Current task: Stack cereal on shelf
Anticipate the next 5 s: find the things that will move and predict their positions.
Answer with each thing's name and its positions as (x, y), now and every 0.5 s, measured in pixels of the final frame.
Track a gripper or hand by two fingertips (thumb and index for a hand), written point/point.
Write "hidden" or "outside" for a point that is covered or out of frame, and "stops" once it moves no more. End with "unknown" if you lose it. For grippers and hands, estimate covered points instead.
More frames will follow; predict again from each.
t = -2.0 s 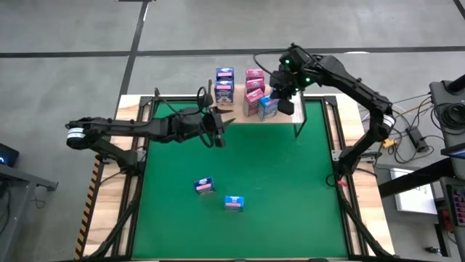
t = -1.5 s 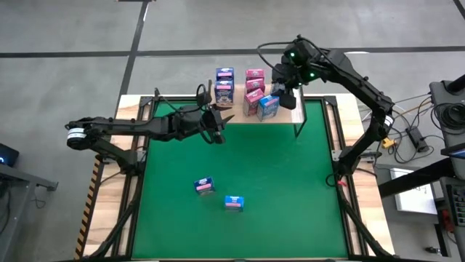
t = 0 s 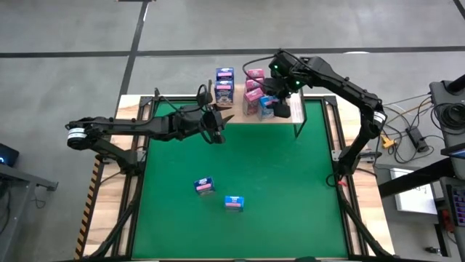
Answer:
light blue cereal box: (267, 108) (276, 104) (283, 97) stops
robot's right gripper: (267, 107)/(266, 96) (273, 106)/(273, 98) (279, 98)/(280, 91) (279, 97)/(280, 90) (277, 97)/(278, 89) (279, 95)/(280, 87) (280, 97)/(280, 89) (280, 98)/(280, 91) (279, 100)/(281, 89) (280, 96)/(282, 86) (289, 101)/(289, 101)

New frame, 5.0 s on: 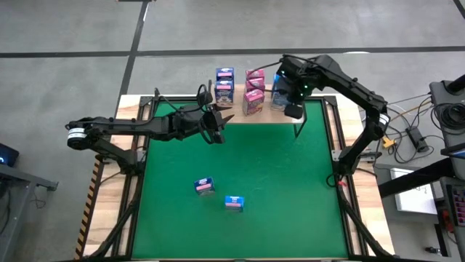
robot's left gripper: (232, 108)/(234, 114) (234, 112)/(236, 118) (240, 114)/(241, 118) (244, 111)/(245, 112) (245, 108)/(245, 108) (244, 107)/(244, 107) stops
robot's right gripper: (289, 101)/(289, 101) (289, 99)/(289, 99) (271, 99)/(272, 98) (265, 88)/(265, 88) (263, 92)/(263, 92) (264, 94)/(264, 94) (266, 94)/(266, 94) (266, 93)/(266, 93) (264, 100)/(264, 100) stops

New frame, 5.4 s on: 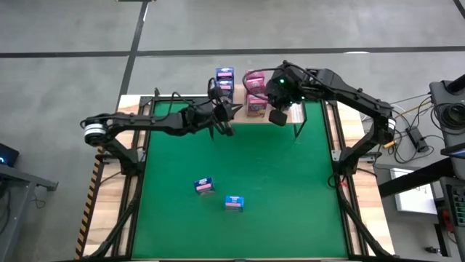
dark blue cereal box: (204, 186) (204, 186) (204, 186) (204, 186) (204, 186) hidden hidden hidden (221, 179) (223, 135) (225, 109)
robot's left gripper: (243, 105)/(243, 105) (239, 108)/(239, 108) (227, 131)/(227, 131) (226, 143)/(226, 145) (210, 164)/(212, 178) (202, 176)/(205, 191) (201, 180)/(204, 193) (203, 183)/(204, 190) (216, 174)/(216, 181) (217, 131)/(217, 138) (217, 102)/(217, 109)
robot's right gripper: (267, 102)/(267, 102) (259, 120)/(259, 120) (254, 136)/(254, 136) (260, 149)/(260, 148) (267, 155)/(267, 155) stops

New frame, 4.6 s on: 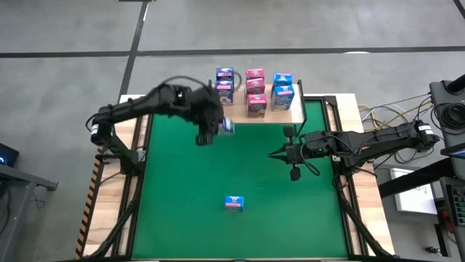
dark blue cereal box: (224, 127) (225, 105) (227, 108) (227, 107) (226, 107) hidden hidden (225, 106) (225, 106) hidden hidden
robot's left gripper: (217, 122)/(217, 129) (218, 102)/(218, 109) (220, 103)/(221, 110) (221, 99)/(222, 109) (221, 89)/(223, 100) (234, 115)/(234, 121) (231, 114)/(232, 116) (228, 112)/(229, 114) (225, 111)/(225, 113) (237, 120)/(237, 122) (232, 87)/(232, 89)

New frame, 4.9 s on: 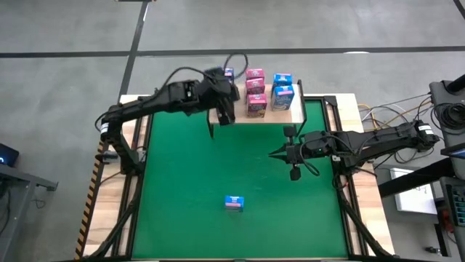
hand on the left: outside outside (179, 260)/(174, 254) (188, 259)/(190, 249) (188, 258)/(192, 247) (186, 258)/(190, 246) (187, 259)/(190, 247) outside outside outside outside
robot's left gripper: (236, 93)/(236, 95) (211, 78)/(211, 80) (207, 68)/(208, 70) (226, 68)/(227, 70) (225, 70)/(225, 71) (223, 71)/(224, 73) (222, 71)/(223, 73) (224, 73)/(225, 74) (235, 101)/(236, 103) (225, 139)/(225, 141) (215, 149)/(214, 152)
robot's right gripper: (268, 156)/(268, 155) (268, 156)/(268, 155) (268, 156)/(268, 155) (268, 155)/(268, 155) (268, 155)/(268, 155) (268, 155)/(268, 155) (268, 155)/(268, 155) (268, 155)/(268, 155) (267, 156)/(267, 156) (268, 171)/(268, 171) (260, 177)/(260, 177)

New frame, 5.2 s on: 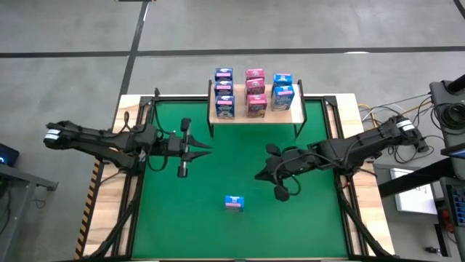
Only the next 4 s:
light blue cereal box: (234, 204) (234, 204) (234, 204) (234, 204) (234, 204) (234, 203) (234, 203) (240, 194) (263, 158)
robot's right gripper: (255, 179)/(255, 178) (251, 188)/(251, 188) (246, 198)/(246, 197) (238, 205)/(238, 198) (233, 211)/(232, 194) (233, 209)/(233, 197) (231, 204)/(231, 197) (233, 200)/(232, 193) (261, 165)/(260, 158)

